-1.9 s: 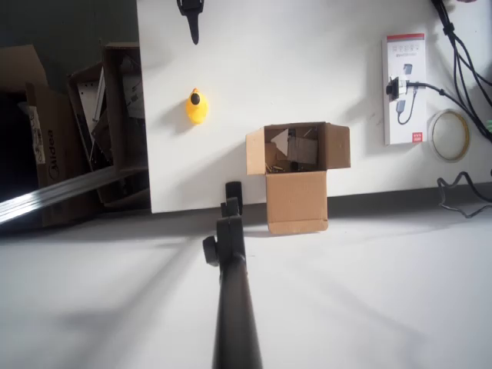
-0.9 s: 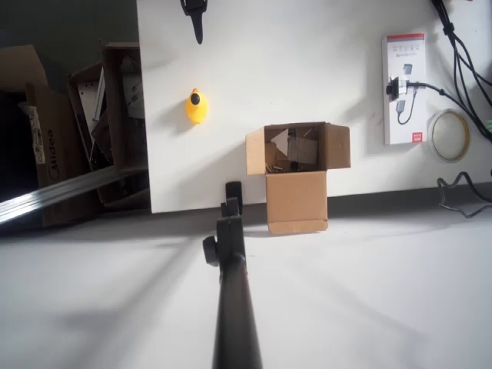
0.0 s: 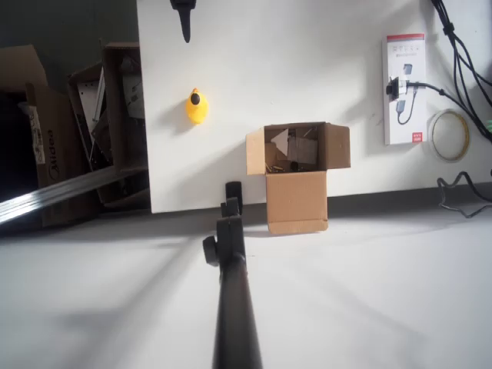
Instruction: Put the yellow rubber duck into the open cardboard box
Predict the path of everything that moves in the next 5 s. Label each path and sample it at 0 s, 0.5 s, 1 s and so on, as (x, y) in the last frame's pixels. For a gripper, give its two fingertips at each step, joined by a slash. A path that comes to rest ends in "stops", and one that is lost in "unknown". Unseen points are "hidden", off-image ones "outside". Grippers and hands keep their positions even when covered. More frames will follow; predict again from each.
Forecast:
yellow rubber duck: (197, 106) (197, 106) (197, 106) (197, 106) (197, 106) (197, 106) (197, 106) (197, 105) (197, 105) (196, 105) (207, 103)
black robot gripper: (188, 42)/(188, 40) (189, 54)/(189, 52) (190, 67)/(190, 65) (194, 82)/(193, 80) (200, 100)/(198, 91) (202, 109)/(200, 91) (201, 112)/(199, 92) (198, 110)/(197, 95) (198, 108)/(197, 96) (197, 108)/(196, 96) (208, 105)/(206, 94)

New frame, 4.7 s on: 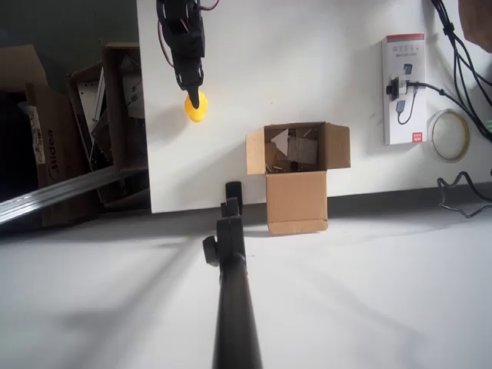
yellow rubber duck: (196, 105) (214, 101) (233, 119) (248, 130) (260, 129) (281, 120) (290, 126) (293, 131) (292, 133) (280, 151) (274, 161)
black robot gripper: (196, 108)/(195, 96) (215, 103)/(213, 93) (235, 119)/(232, 109) (250, 130)/(246, 120) (262, 129)/(257, 118) (284, 118)/(279, 110) (294, 124)/(288, 115) (296, 130)/(291, 121) (296, 132)/(290, 122) (295, 136)/(285, 122) (288, 132)/(279, 117)

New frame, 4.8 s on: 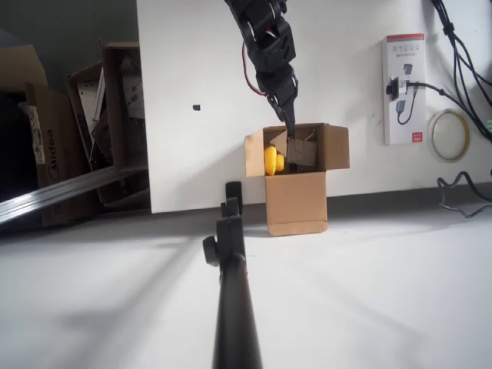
black robot gripper: (293, 137)/(282, 121) (280, 124)/(274, 113) (257, 110)/(255, 103) (211, 86)/(211, 82) (187, 56)/(187, 54) (185, 45)/(185, 43) (188, 42)/(188, 41) (191, 42)/(191, 41) (194, 42)/(194, 41) (197, 43)/(197, 41) (198, 44)/(198, 42)

